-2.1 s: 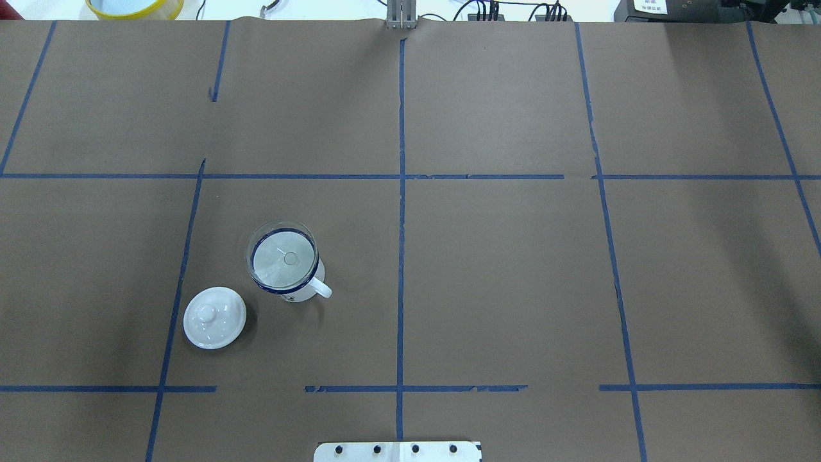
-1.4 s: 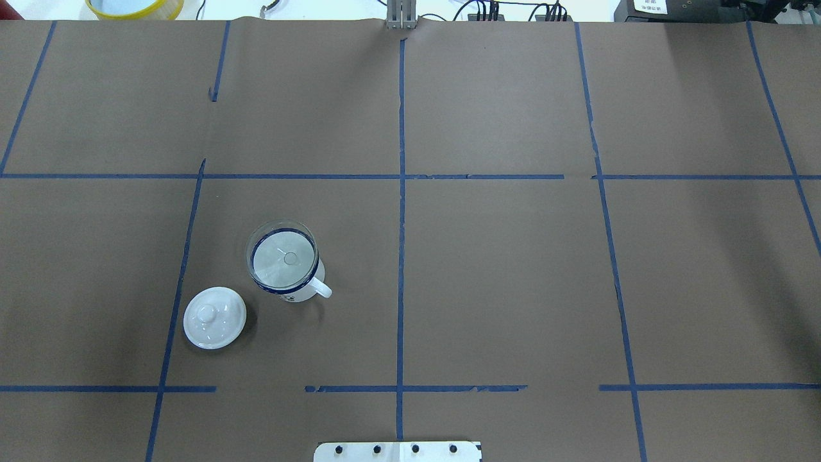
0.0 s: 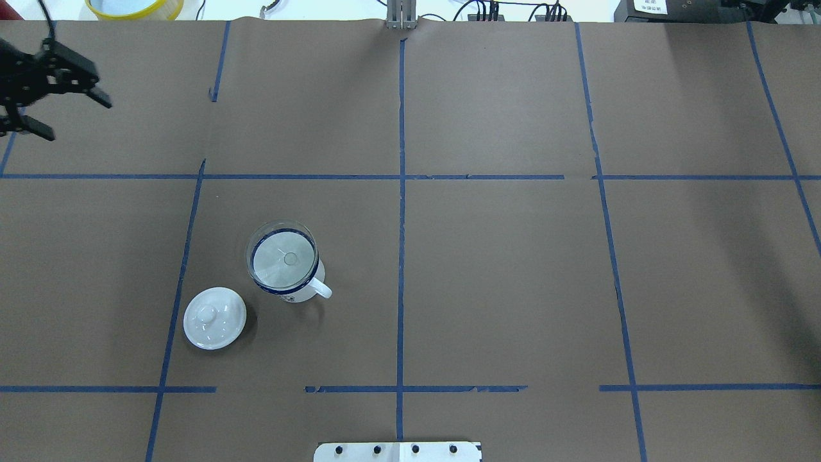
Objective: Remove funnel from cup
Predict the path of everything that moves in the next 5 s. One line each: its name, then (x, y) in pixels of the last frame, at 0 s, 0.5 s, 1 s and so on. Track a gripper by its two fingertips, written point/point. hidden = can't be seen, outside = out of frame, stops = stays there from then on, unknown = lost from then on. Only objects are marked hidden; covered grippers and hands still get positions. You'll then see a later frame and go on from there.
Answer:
clear funnel: (282, 258) (282, 258) (282, 258) (282, 258) (282, 258) (281, 258) (275, 251) (262, 215) (257, 138) (280, 103) (269, 114)
robot's left gripper: (46, 134)/(100, 106) (207, 171)/(252, 131) (265, 210)/(303, 170) (277, 235)/(311, 196) (286, 241)/(313, 211) (298, 230)/(304, 224) (296, 227)/(297, 226) (287, 183)/(288, 181) (283, 101)/(284, 99) (293, 70)/(294, 68) (273, 86)/(274, 84)

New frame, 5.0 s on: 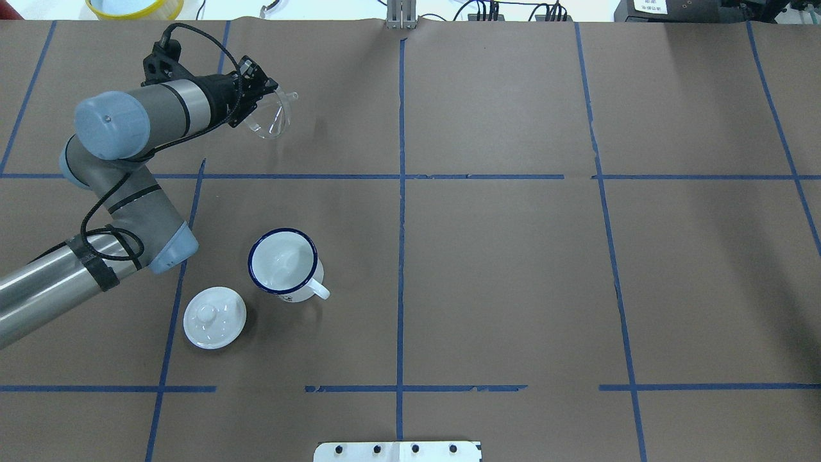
white round lid: (214, 317) (214, 317) (214, 317) (214, 317) (214, 317) (214, 317) (214, 317) (214, 317) (214, 317) (215, 317) (199, 283)
robot's left gripper: (274, 86)/(274, 84) (274, 100)/(275, 98) (275, 107)/(277, 102) (264, 138)/(281, 110) (204, 215)/(235, 181) (180, 320)/(218, 289) (186, 342)/(223, 313) (190, 336)/(225, 309) (191, 326)/(223, 303) (195, 320)/(220, 303) (191, 292)/(207, 280)

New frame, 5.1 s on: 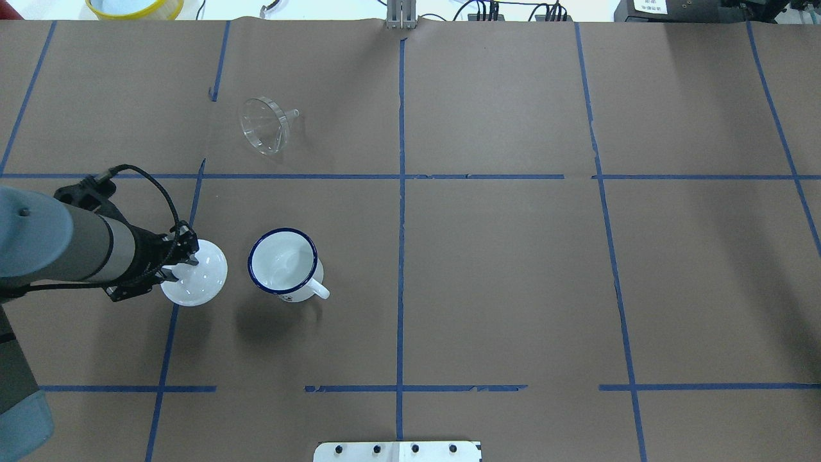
white round lid: (194, 272) (203, 249) (253, 248) (270, 255) (278, 257) stops
robot's left gripper: (178, 277)/(195, 263) (194, 244)/(212, 229) (246, 250)/(264, 236) (255, 252)/(273, 238) (263, 254)/(280, 241) (264, 255)/(281, 242) (264, 256)/(281, 243) (253, 267)/(292, 238) (203, 230)/(259, 208) (13, 164)/(73, 164) outside

